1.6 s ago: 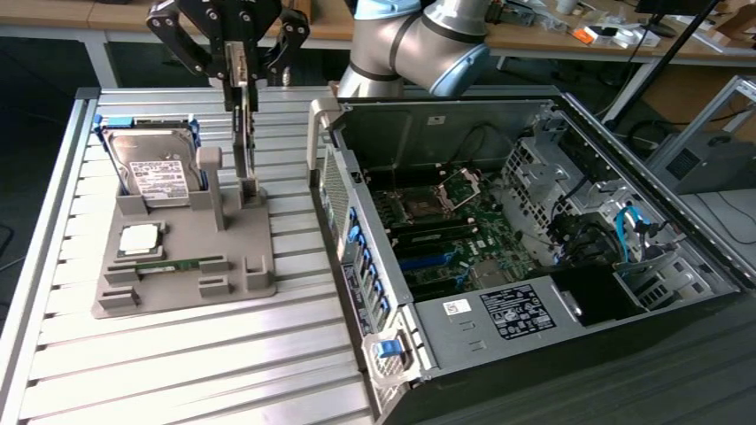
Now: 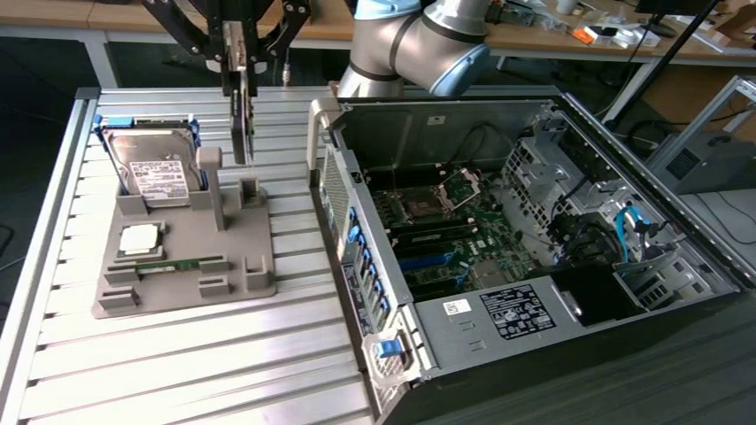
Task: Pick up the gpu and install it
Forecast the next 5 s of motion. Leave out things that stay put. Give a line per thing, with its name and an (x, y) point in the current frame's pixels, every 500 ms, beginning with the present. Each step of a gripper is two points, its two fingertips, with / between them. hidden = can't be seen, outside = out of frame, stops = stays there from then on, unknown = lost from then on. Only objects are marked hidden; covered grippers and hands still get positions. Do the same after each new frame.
graphics card: (241, 100) (240, 96) (240, 91) (240, 87) (240, 85) (240, 83) (240, 81) (241, 81) (244, 81) stops
gripper: (250, 90)/(232, 89) (249, 84)/(231, 84) (249, 80)/(231, 79) (249, 76)/(230, 76) (249, 74)/(230, 74) (248, 71)/(230, 71) (248, 70)/(230, 69) (249, 70)/(230, 70) stops

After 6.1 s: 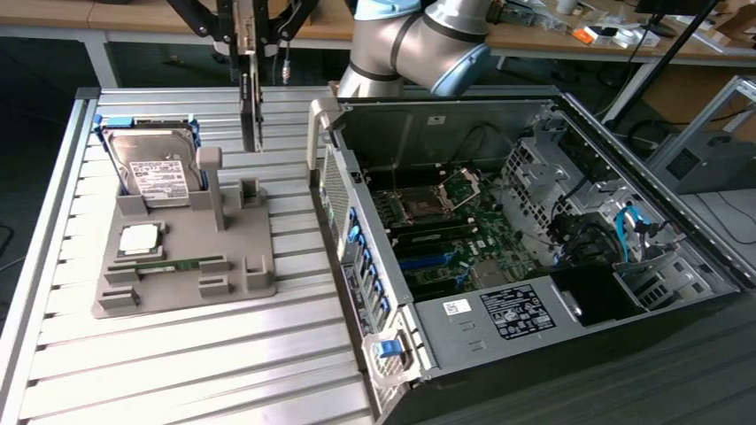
graphics card: (250, 83) (254, 83) (257, 83) (261, 84) (265, 85) (269, 86) (273, 87) (277, 88) (283, 91) (287, 92) (291, 93)
gripper: (259, 74)/(240, 73) (262, 74)/(243, 74) (264, 75)/(246, 74) (268, 75)/(250, 75) (272, 76)/(254, 75) (276, 77)/(258, 76) (280, 78)/(262, 78) (285, 80)/(267, 80) (289, 82)/(271, 82) (293, 83)/(275, 83) (298, 85)/(279, 84)

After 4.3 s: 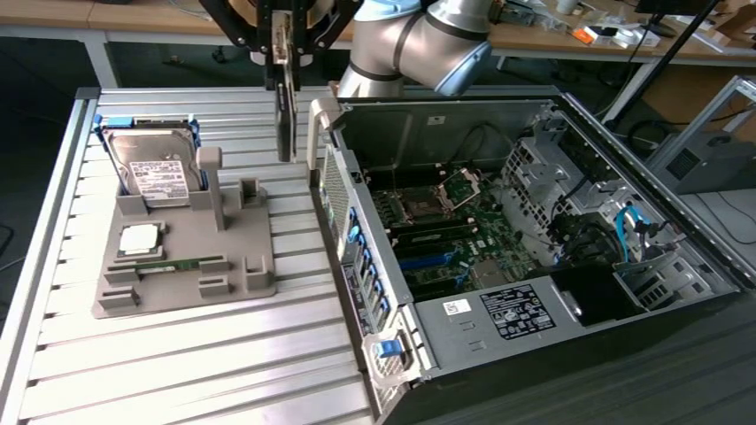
graphics card: (286, 92) (289, 93) (294, 94) (299, 95) (301, 95) (304, 96) (307, 97) (309, 98) (312, 99) (322, 100) (341, 102)
gripper: (291, 83)/(273, 83) (295, 84)/(277, 84) (301, 86)/(283, 85) (304, 86)/(286, 86) (306, 87)/(288, 87) (308, 88)/(290, 87) (309, 88)/(291, 88) (312, 89)/(294, 89) (315, 89)/(297, 89) (320, 90)/(302, 90) (346, 91)/(329, 91)

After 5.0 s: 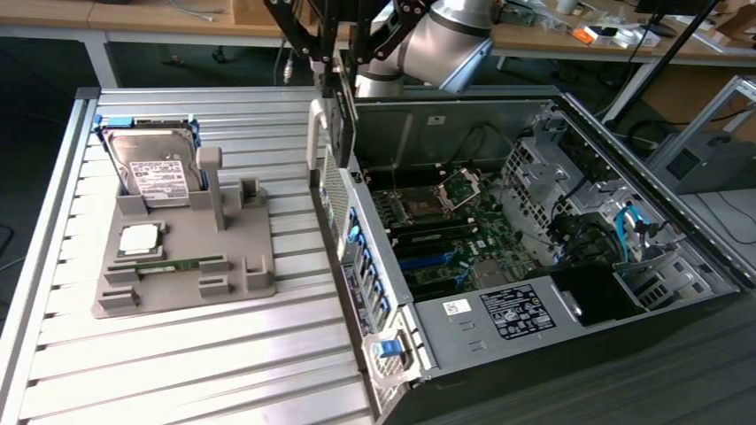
graphics card: (341, 102) (357, 104) (367, 105) (372, 104) (378, 104) (383, 104) (387, 104) (392, 105) (397, 106) (400, 107) (403, 108)
gripper: (346, 91)/(329, 91) (365, 91)/(348, 91) (371, 91)/(354, 91) (376, 91)/(359, 91) (380, 91)/(364, 91) (384, 91)/(368, 91) (389, 91)/(373, 91) (394, 92)/(378, 92) (398, 92)/(382, 92) (402, 93)/(386, 93) (404, 95)/(389, 95)

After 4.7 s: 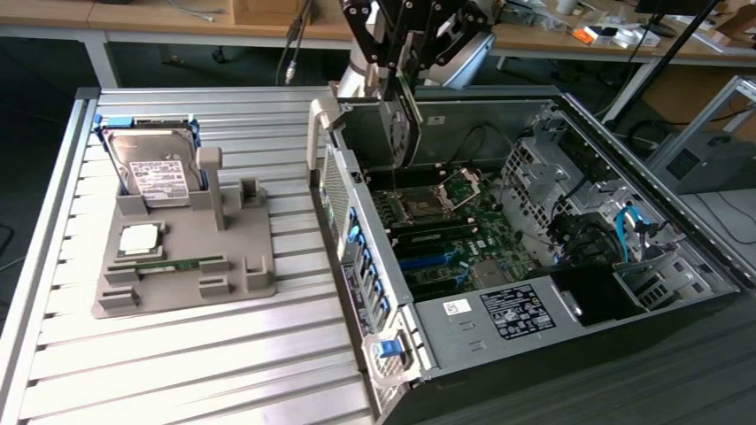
graphics card: (402, 107) (405, 109) (407, 110) (410, 111) (412, 112) (414, 114) (416, 115) (418, 117) (421, 119) stops
gripper: (403, 94)/(388, 94) (405, 95)/(390, 95) (408, 97)/(393, 96) (410, 98)/(395, 98) (412, 99)/(397, 99) (414, 100)/(399, 100) (417, 101)/(402, 101) (419, 102)/(404, 102) (421, 103)/(406, 103) stops

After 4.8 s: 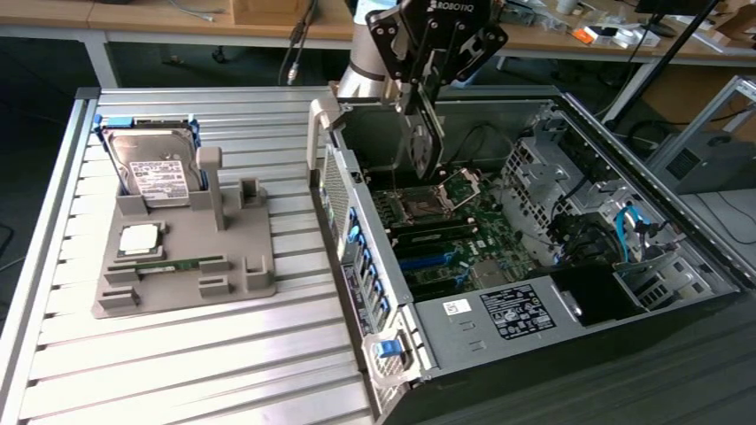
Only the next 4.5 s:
graphics card: (424, 123) (426, 125) (428, 127) (430, 128) (432, 130) (433, 132) (434, 134) stops
gripper: (423, 108)/(408, 108) (425, 110)/(410, 110) (426, 111)/(411, 111) (428, 114)/(414, 114) (430, 116)/(415, 116) (431, 117)/(416, 117) (433, 119)/(418, 119) (434, 120)/(419, 120) stops

